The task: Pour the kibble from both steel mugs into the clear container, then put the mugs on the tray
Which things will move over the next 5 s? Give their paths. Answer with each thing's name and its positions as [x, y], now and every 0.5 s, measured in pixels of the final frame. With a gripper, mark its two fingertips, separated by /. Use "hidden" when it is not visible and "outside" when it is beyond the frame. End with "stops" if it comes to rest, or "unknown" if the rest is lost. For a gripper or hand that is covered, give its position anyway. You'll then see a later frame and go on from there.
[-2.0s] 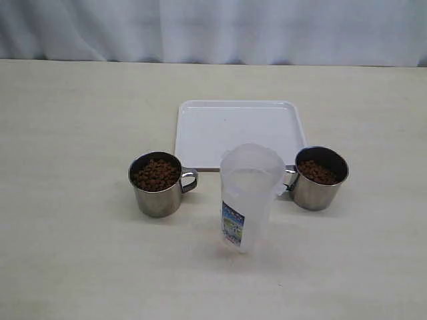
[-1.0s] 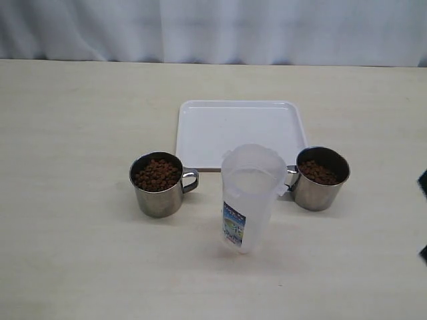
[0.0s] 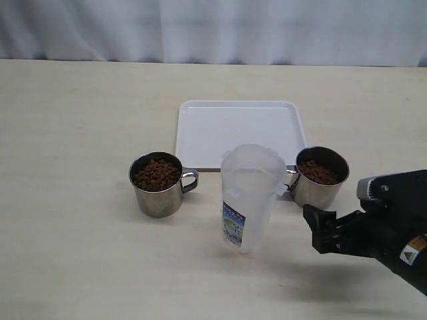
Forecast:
steel mug: [319, 179] [319, 178] [322, 177] [325, 176] [326, 174] [342, 172] [373, 144] [386, 120] [389, 122] [384, 120] [362, 105]
robot's right gripper: [312, 210]/[354, 201] [295, 185]/[335, 182] [303, 178]/[344, 181] [305, 177]/[346, 180] [300, 178]/[336, 179] [320, 178]/[358, 177] [351, 135]/[398, 129] [356, 132]/[403, 126] [368, 135]/[412, 128] [358, 133]/[401, 122] [334, 115]/[378, 95]

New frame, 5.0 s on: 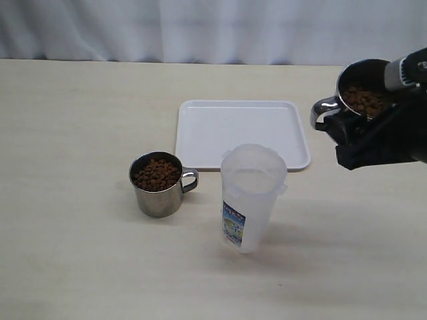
steel mug: [362, 105] [334, 98] [321, 91] [309, 90] [300, 90] [295, 93] [294, 93] [292, 92] [289, 90] [287, 87] [286, 87]
robot's right gripper: [334, 115]/[378, 95] [310, 108]/[354, 78] [305, 106]/[343, 69] [292, 109]/[324, 68] [286, 115]/[311, 68] [283, 120]/[302, 73] [284, 119]/[302, 71] [284, 120]/[296, 69] [284, 113]/[291, 61] [284, 112]/[289, 61] [285, 113]/[287, 62]

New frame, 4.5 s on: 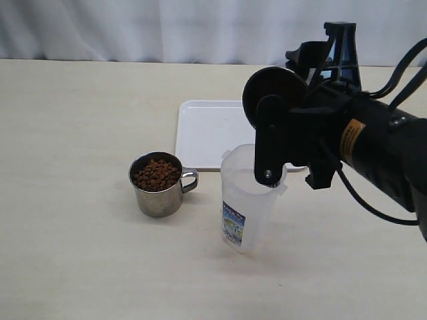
steel mug: [287, 87] [286, 87] [285, 86] [284, 86] [283, 85] [281, 86] [277, 79] [274, 83] stops
robot's right gripper: [284, 112]/[289, 61] [285, 113]/[287, 62] [285, 109]/[285, 58] [286, 108]/[283, 58] [286, 108]/[281, 60] [285, 110]/[278, 61] [282, 104]/[274, 55] [280, 105]/[267, 59] [281, 105]/[265, 60] stops

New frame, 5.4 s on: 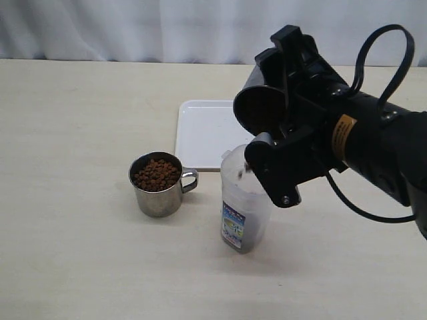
steel mug: [274, 84] [274, 84] [269, 72] [269, 73] [269, 74] [269, 75] [270, 75] [270, 74] stops
robot's right gripper: [284, 103]/[263, 61] [283, 103]/[262, 62] [277, 92]/[256, 48] [278, 91]/[254, 50] [279, 90]/[253, 51] [277, 91]/[248, 55] [279, 90]/[249, 54] [279, 89]/[250, 52] [283, 83]/[252, 47] stops

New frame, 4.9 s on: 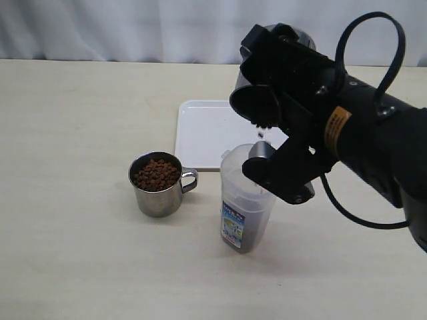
steel mug: [272, 73] [273, 73] [277, 69] [276, 70] [274, 71] [275, 70] [327, 59] [342, 136] [321, 182] [323, 184] [325, 185]
robot's right gripper: [285, 81]/[250, 48] [286, 80]/[251, 48] [291, 75]/[255, 41] [292, 74]/[254, 43] [287, 76]/[248, 46] [290, 76]/[251, 43] [322, 84]/[331, 26] [333, 148]/[369, 131] [300, 196]/[328, 180] [306, 186]/[340, 172] [355, 175]/[369, 170]

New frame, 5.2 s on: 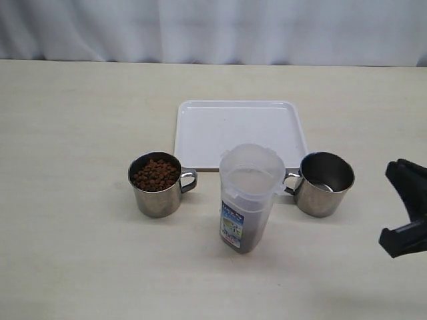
robot's right gripper: [395, 167]/[398, 166] outside outside outside outside outside outside outside outside stops

